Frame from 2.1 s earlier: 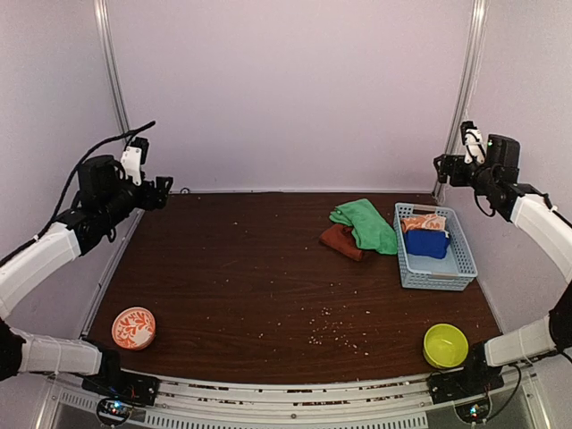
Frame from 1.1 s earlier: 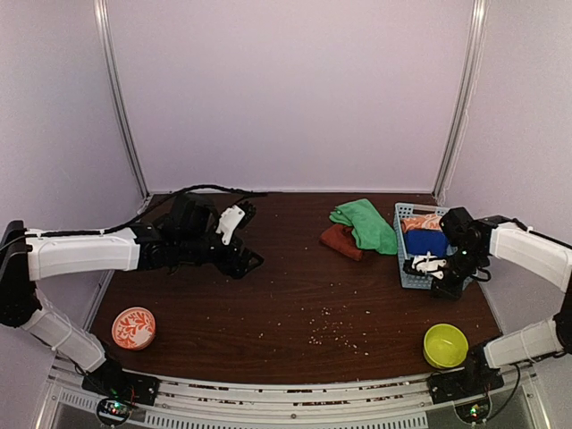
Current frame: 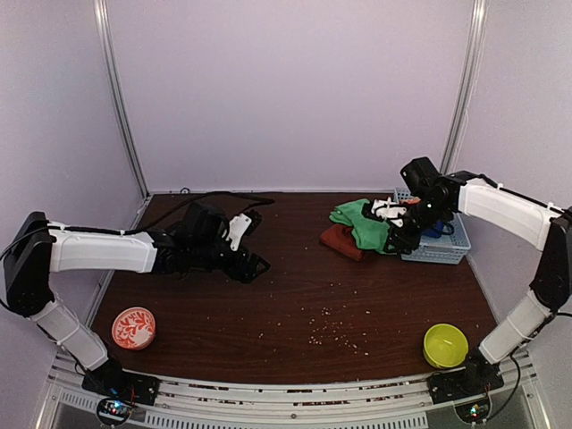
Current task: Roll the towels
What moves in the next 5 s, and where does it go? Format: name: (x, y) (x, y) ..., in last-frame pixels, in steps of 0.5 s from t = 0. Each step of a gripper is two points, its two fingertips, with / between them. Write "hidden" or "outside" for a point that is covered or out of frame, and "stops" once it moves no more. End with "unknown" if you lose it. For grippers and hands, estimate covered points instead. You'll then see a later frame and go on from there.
green towel: (366, 225) (366, 225) (366, 225) (362, 188) (362, 161) (368, 181) (366, 194) (315, 257) (262, 321) (259, 325) (259, 325)
rust brown towel: (348, 240) (348, 240) (348, 240) (354, 237) (359, 235) hidden (360, 230) stops
robot's left gripper: (248, 253)/(268, 266) (264, 252)/(284, 263) (281, 259)/(300, 271) (309, 253)/(327, 259) (338, 244)/(353, 245) (338, 230)/(354, 228) (282, 170)/(304, 169) (215, 175)/(242, 176) (215, 204)/(236, 210) (203, 265)/(218, 272) (199, 295)/(211, 301)
robot's right gripper: (386, 250)/(392, 232) (350, 223)/(364, 210) (358, 203)/(359, 202) (371, 118)/(372, 118) (377, 68)/(378, 68) (395, 65)/(395, 65) (360, 98)/(360, 98) (349, 96)/(348, 96) (382, 240)/(388, 231) (331, 315)/(330, 299) (295, 329)/(292, 308)

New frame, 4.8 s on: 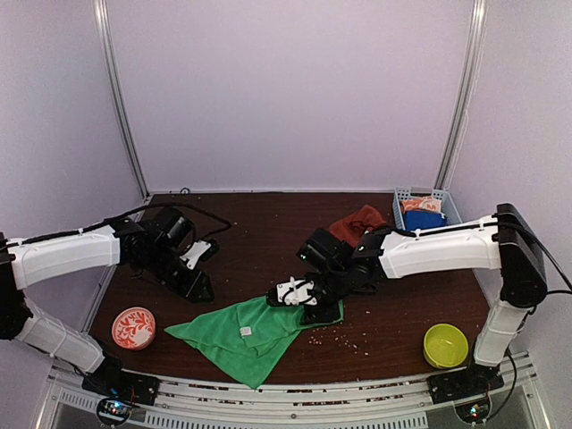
green towel: (259, 325) (259, 325) (267, 323) (277, 319) stops
robot's left gripper: (202, 293)/(213, 298) (198, 294)/(210, 299) (197, 293)/(210, 299) (202, 294)/(215, 299) (197, 299)/(213, 306) (184, 335)/(200, 348) (178, 339)/(191, 353) (181, 341)/(182, 341) (188, 315)/(188, 315) (177, 327)/(197, 346) (175, 340)/(184, 350)
robot's right gripper: (301, 324)/(299, 304) (290, 326)/(288, 315) (317, 271)/(317, 270) (379, 258)/(386, 248) (384, 310)/(386, 294) (369, 303)/(374, 285) (370, 298)/(375, 284) (373, 294)/(374, 290) (375, 268)/(376, 267) (371, 312)/(374, 294) (368, 313)/(370, 297)

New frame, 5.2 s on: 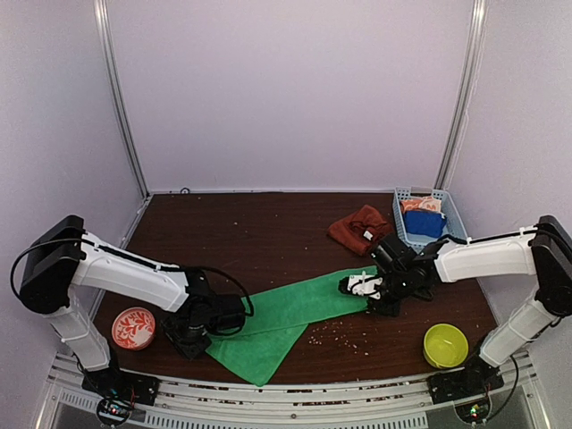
green towel: (277, 319) (300, 301) (328, 291) (327, 299) (327, 299) (327, 299) (327, 299) (327, 299) (327, 299) (323, 293) (309, 273)
robot's left gripper: (179, 344)/(181, 347) (187, 264)/(187, 264) (202, 275)/(213, 284) (266, 351)/(272, 366) (268, 359)/(272, 373) (267, 363)/(267, 363) (261, 338)/(263, 344) (264, 353)/(266, 366) (262, 356)/(263, 366) (264, 343)/(265, 343) (215, 244)/(215, 244)
robot's right gripper: (369, 306)/(370, 302) (378, 222)/(379, 221) (384, 200)/(385, 199) (384, 216)/(384, 215) (383, 218)/(384, 217) (383, 218)/(384, 217) (383, 220)/(383, 219) (382, 220)/(383, 219) (382, 220)/(383, 219) (382, 220)/(383, 219) (391, 189)/(392, 189)

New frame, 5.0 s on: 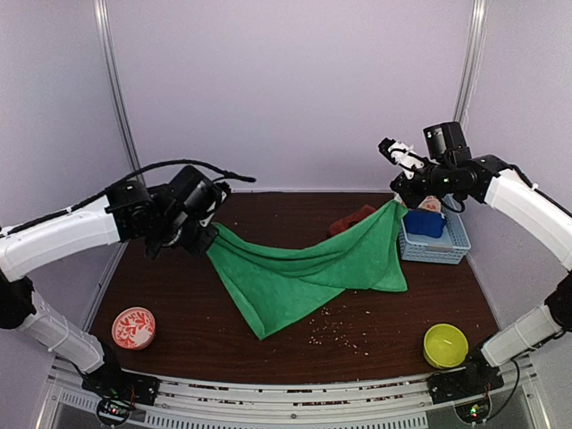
green towel: (308, 272) (268, 225) (202, 285) (208, 287) (207, 286) (206, 285) (207, 285) (235, 275) (265, 259) (265, 277) (283, 299)
robot's left gripper: (203, 230)/(203, 230) (147, 194)/(147, 194) (170, 230)/(170, 230) (195, 227)/(195, 227) (182, 217)/(182, 217) (176, 218)/(176, 218) (176, 221)/(176, 221) (173, 221)/(173, 221) (154, 208)/(154, 208) (139, 221)/(139, 221) (182, 223)/(182, 223)
robot's right gripper: (392, 186)/(393, 185) (427, 176)/(427, 175) (412, 223)/(413, 216) (312, 294)/(309, 278) (262, 320)/(257, 304) (255, 326)/(251, 311) (256, 318)/(256, 314) (285, 252)/(285, 251) (366, 191)/(367, 190) (418, 228)/(418, 227) (393, 220)/(394, 219)

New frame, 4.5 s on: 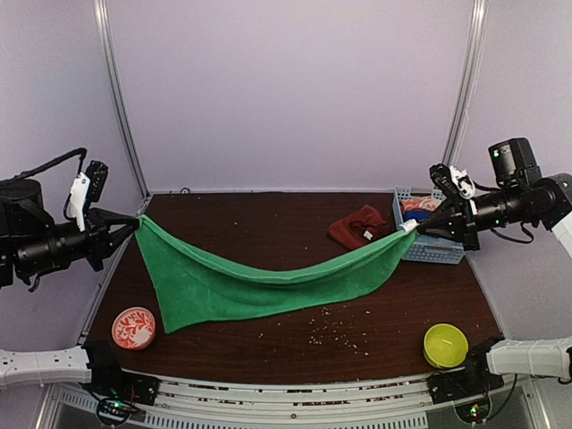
green towel: (264, 282) (284, 300) (286, 299) (285, 298) (285, 298) (285, 298) (283, 300) (284, 301) (286, 305) stops
robot's left gripper: (139, 221)/(139, 221) (182, 223)/(182, 223) (183, 230)/(199, 234) (186, 274)/(187, 275) (192, 316)/(192, 316) (190, 334)/(190, 334) (178, 342)/(178, 342) (174, 338)/(174, 338) (173, 342)/(173, 342) (173, 338)/(174, 338) (181, 282)/(188, 283)
robot's right gripper: (418, 228)/(418, 227) (393, 220)/(394, 219) (371, 230)/(379, 225) (369, 288)/(371, 279) (376, 318)/(376, 311) (389, 329)/(389, 323) (398, 329)/(398, 325) (385, 327)/(385, 324) (401, 337)/(400, 334) (409, 344)/(407, 339) (394, 280)/(395, 273)

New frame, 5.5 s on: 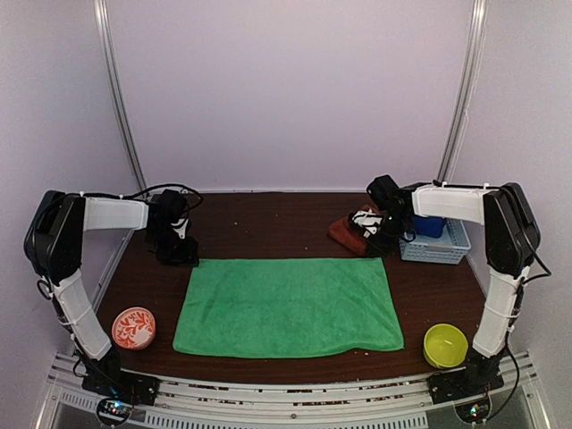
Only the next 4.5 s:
green towel: (288, 307) (288, 307) (288, 307) (289, 305) (289, 305) (289, 305) (289, 300) (290, 285) (290, 281) (290, 291)
robot's left gripper: (179, 264)/(198, 263) (182, 257)/(200, 257) (182, 257)/(199, 257) (183, 261)/(201, 262) (189, 259)/(201, 259) (193, 262)/(200, 262) (200, 259)/(200, 259) (192, 227)/(192, 227) (189, 232)/(189, 232) (186, 264)/(186, 264)
robot's right gripper: (374, 253)/(380, 245) (378, 261)/(387, 253) (377, 262)/(380, 260) (378, 241)/(378, 240) (378, 242)/(378, 242) (378, 244)/(379, 243) (378, 244)/(379, 243) (386, 227)/(387, 226) (387, 233)/(388, 233) (391, 252)/(392, 251)

